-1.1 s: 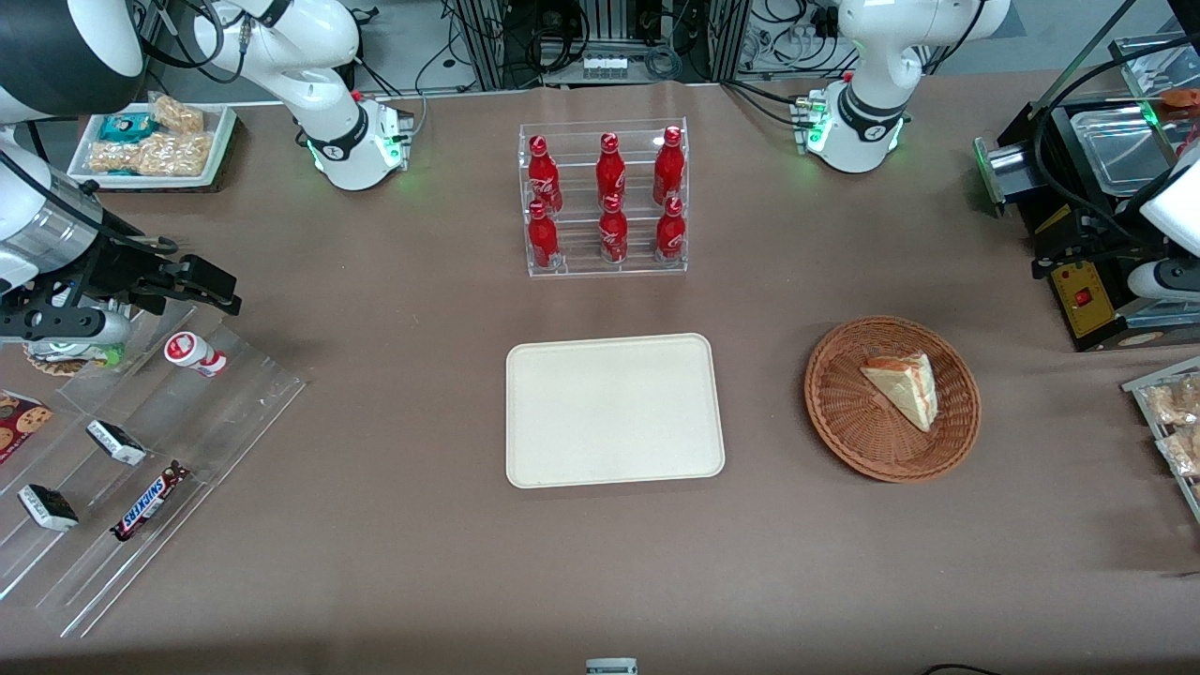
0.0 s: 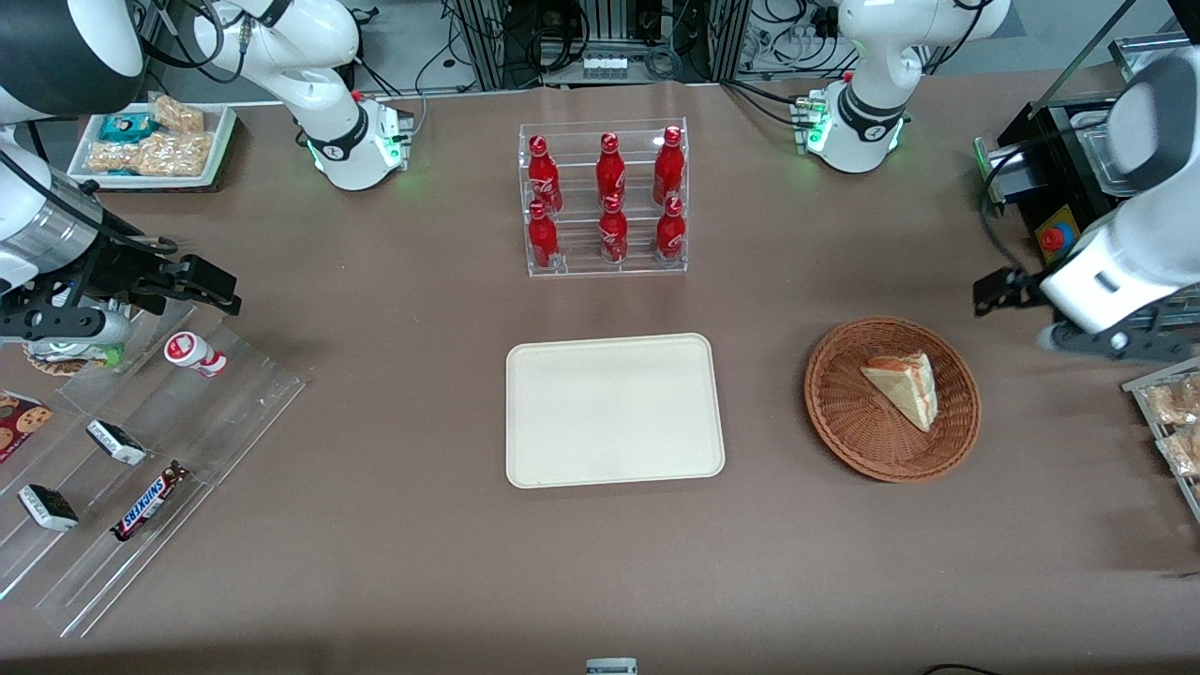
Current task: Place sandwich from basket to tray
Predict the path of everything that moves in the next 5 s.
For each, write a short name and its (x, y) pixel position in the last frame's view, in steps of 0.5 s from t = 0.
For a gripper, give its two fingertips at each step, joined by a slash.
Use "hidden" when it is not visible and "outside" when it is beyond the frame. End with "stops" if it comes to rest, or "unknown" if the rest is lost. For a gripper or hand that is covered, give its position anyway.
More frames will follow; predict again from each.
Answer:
triangular sandwich: (904, 388) (904, 388) (904, 388) (902, 388) (832, 399) (761, 410) (692, 420) (632, 414) (611, 412) stops
gripper: (981, 309)/(1053, 317) (924, 356)/(982, 352) (917, 375)/(955, 343) (897, 392)/(921, 353) (907, 386)/(915, 373) (856, 389)/(862, 383) (682, 389)/(690, 386) (607, 386)/(615, 385) (603, 389)/(621, 386) (604, 385)/(660, 372) (726, 387)/(786, 363)

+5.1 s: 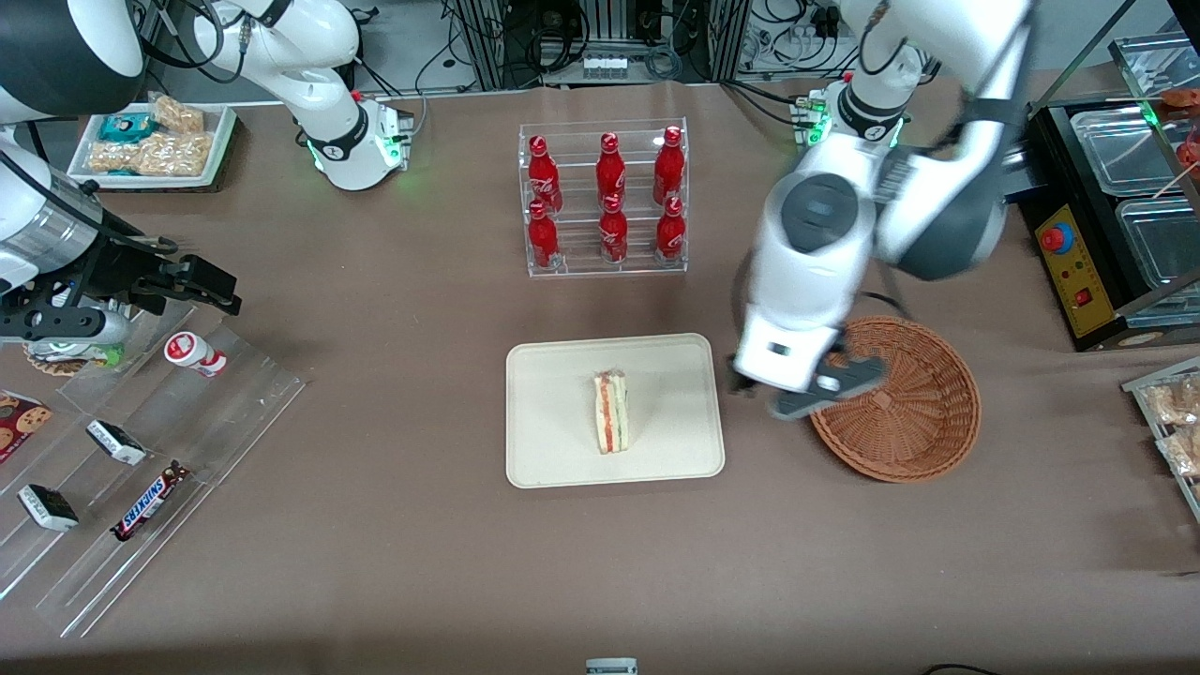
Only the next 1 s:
gripper: (756, 391)/(816, 367) (893, 349)/(960, 334) (981, 293)/(1058, 294)

